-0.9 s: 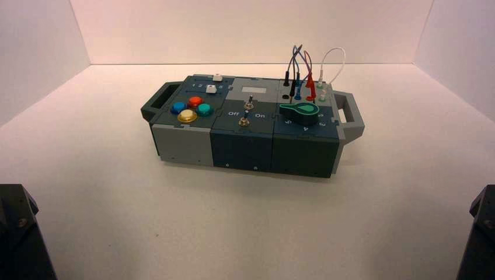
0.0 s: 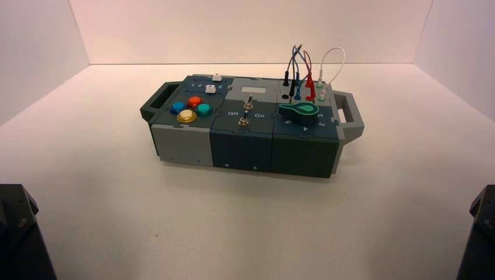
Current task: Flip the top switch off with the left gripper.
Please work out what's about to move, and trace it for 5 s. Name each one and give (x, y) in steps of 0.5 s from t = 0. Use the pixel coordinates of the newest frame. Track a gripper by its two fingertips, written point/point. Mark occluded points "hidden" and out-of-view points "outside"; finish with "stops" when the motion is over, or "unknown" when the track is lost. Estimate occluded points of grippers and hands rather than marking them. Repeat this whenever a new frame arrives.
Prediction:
robot's left gripper: outside outside outside (162, 13)/(162, 13) (190, 38)/(190, 38) (251, 74)/(252, 74) (268, 80)/(268, 80) (270, 93)/(271, 93) (271, 100)/(271, 100) (261, 98)/(261, 98) (257, 100)/(257, 100)
robot's right gripper: outside (420, 10)/(421, 10) (370, 55)/(371, 55) (344, 84)/(344, 85) (341, 109)/(341, 109) (338, 110)/(338, 110) (337, 110)/(337, 110) stops

